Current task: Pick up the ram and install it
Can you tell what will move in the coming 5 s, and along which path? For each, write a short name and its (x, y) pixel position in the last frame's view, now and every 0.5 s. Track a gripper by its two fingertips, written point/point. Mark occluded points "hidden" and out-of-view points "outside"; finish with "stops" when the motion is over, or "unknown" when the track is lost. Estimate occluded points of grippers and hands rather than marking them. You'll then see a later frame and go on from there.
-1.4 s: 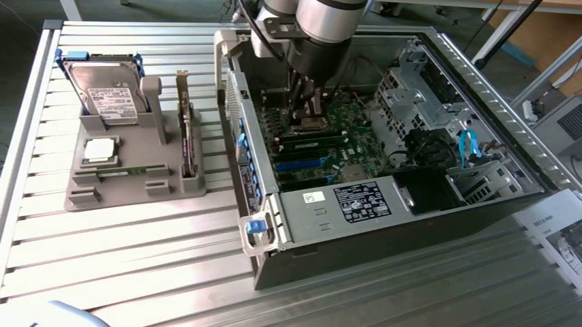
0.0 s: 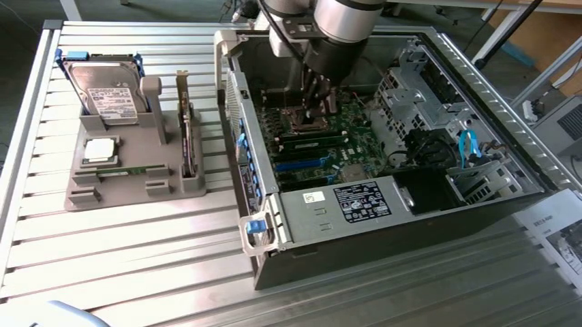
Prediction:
gripper: (305, 121)/(305, 122) (314, 121)/(314, 121) (322, 120)/(322, 120) (327, 119)/(327, 120) (329, 119)/(329, 119) (331, 119)/(331, 119) (331, 118)/(331, 118) (333, 114)/(333, 114) (334, 111)/(334, 111) (335, 108)/(335, 108) (336, 105)/(337, 105)

